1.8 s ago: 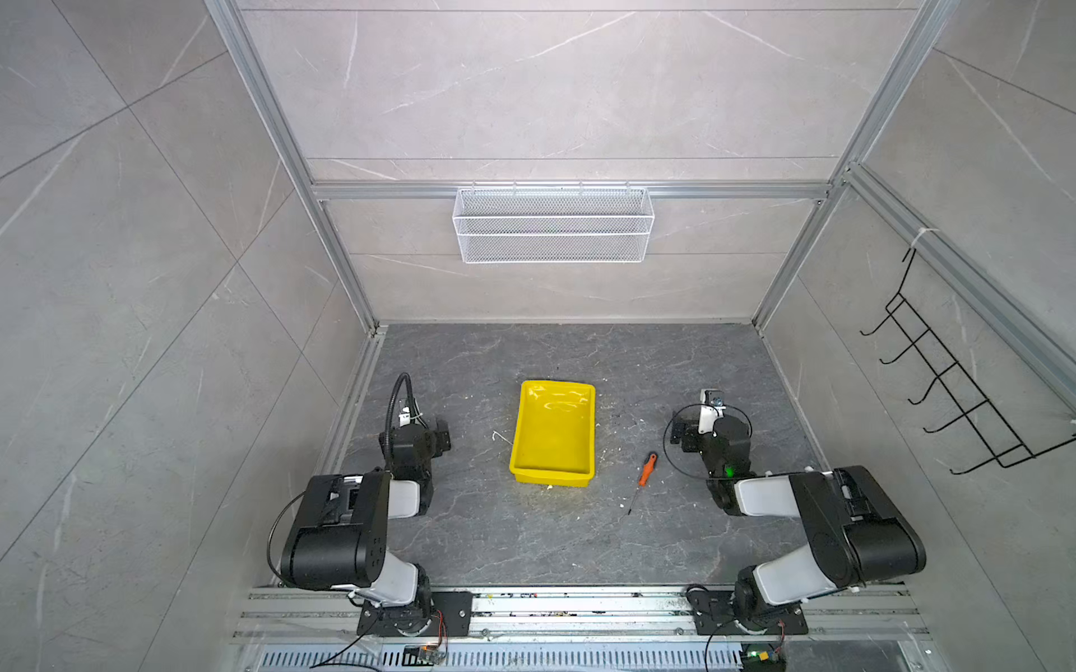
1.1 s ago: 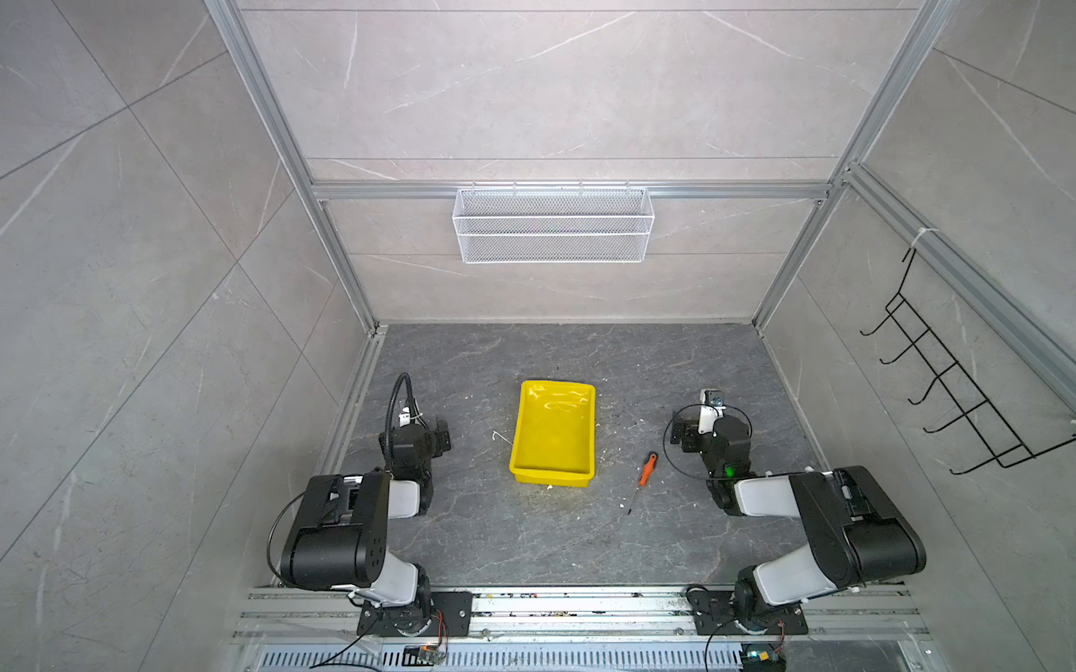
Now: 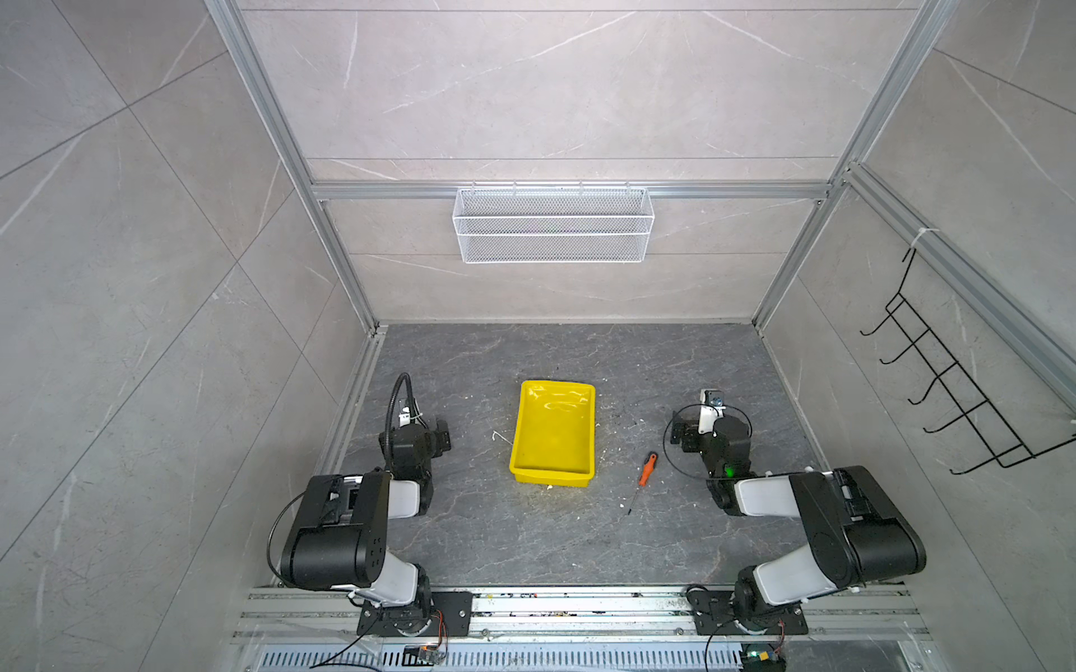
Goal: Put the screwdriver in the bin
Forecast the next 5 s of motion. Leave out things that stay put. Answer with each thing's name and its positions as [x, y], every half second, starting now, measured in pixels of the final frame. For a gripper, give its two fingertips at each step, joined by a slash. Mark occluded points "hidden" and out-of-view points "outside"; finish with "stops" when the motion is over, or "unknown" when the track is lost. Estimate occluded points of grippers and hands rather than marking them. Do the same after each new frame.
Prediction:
orange-handled screwdriver: [642, 480] [642, 480] [642, 480] [642, 480] [642, 480] [642, 480] [642, 480] [643, 482] [647, 485] [659, 488] [655, 460]
robot's left gripper: [396, 429]/[436, 421] [396, 429]/[436, 421] [396, 429]/[436, 421] [396, 429]/[436, 421] [401, 427]/[441, 421] [412, 397]/[456, 388] [397, 425]/[441, 407] [386, 444]/[428, 418] [429, 447]/[461, 425] [453, 439]/[488, 425] [451, 440]/[486, 422]
robot's right gripper: [675, 413]/[714, 413] [675, 413]/[714, 412] [690, 368]/[734, 369] [685, 418]/[722, 436] [649, 435]/[683, 449] [645, 447]/[673, 459] [645, 456]/[667, 464] [647, 458]/[665, 466] [650, 460]/[658, 463] [659, 471]/[667, 474] [663, 424]/[672, 428]

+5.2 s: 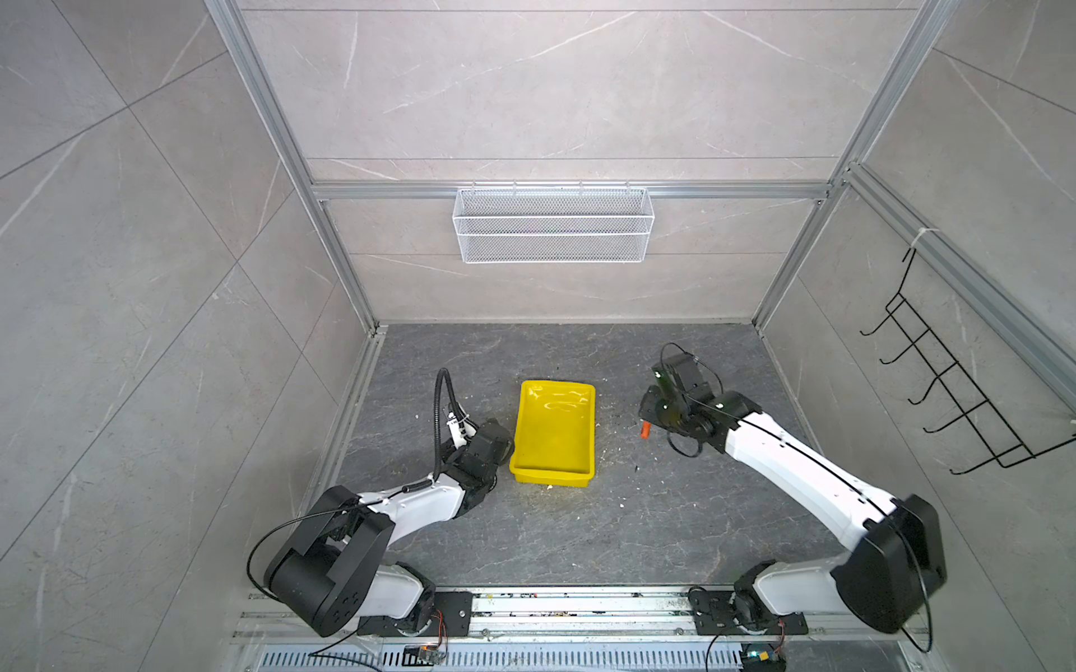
orange-handled screwdriver: [646, 435] [563, 423] [547, 433] stops
robot's left gripper: [453, 439]/[487, 422] [449, 440]/[483, 422] [447, 435]/[483, 417] [449, 438]/[484, 421] [447, 437]/[483, 420] [447, 434]/[483, 417] [449, 435]/[485, 417] [452, 438]/[487, 420] [460, 436]/[495, 420] [462, 434]/[499, 419] [466, 413]/[509, 412]
robot's right gripper: [646, 405]/[655, 409] [553, 389]/[561, 391] [543, 411]/[550, 413] [540, 404]/[548, 406] [540, 401]/[554, 404] [552, 369]/[579, 371] [693, 418]/[730, 425] [695, 411]/[732, 416] [699, 408]/[736, 414] [679, 414]/[720, 415] [679, 414]/[720, 415]

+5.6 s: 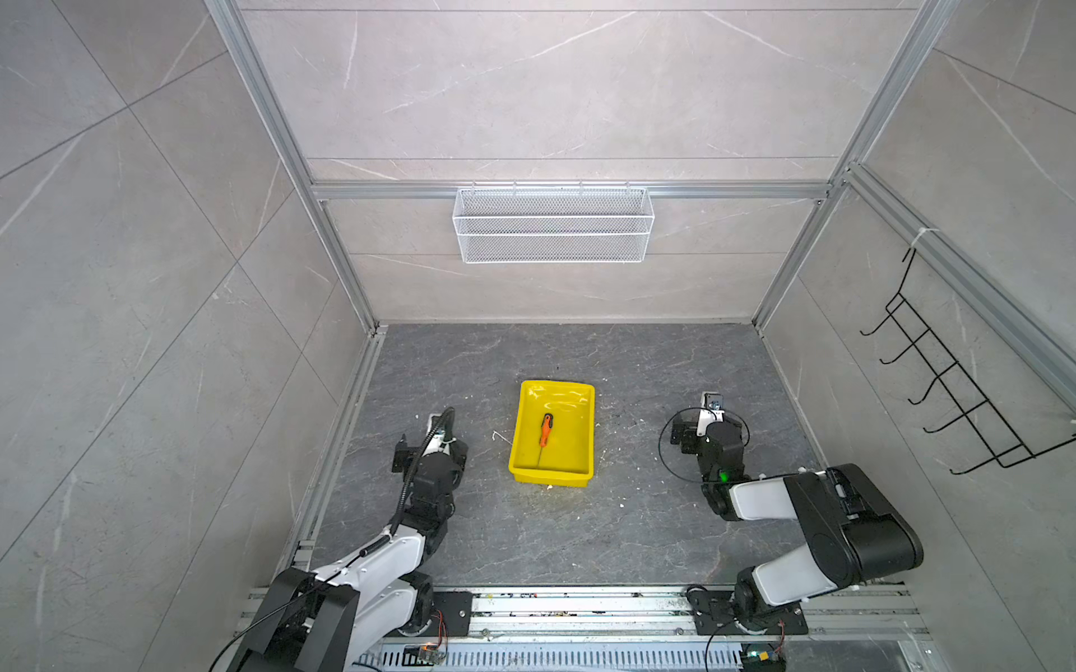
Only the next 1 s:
robot's left gripper: [406, 436]/[449, 436] [391, 439]/[434, 431] [399, 420]/[439, 414]

